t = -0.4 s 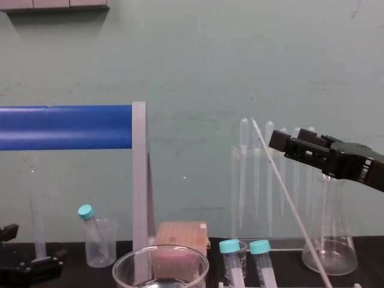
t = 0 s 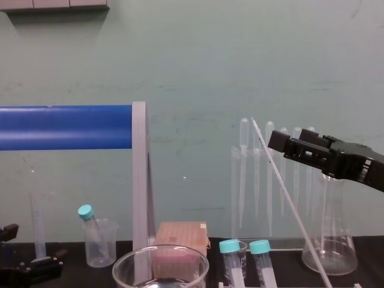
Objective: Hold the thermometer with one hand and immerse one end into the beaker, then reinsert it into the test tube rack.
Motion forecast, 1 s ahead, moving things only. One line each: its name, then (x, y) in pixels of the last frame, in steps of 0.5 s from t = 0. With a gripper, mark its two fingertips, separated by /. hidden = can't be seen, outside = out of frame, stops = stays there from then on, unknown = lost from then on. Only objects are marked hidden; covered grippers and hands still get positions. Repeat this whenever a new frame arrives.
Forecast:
right gripper: (271, 139)/(302, 136) (295, 129)/(332, 125) (370, 170)/(383, 168)

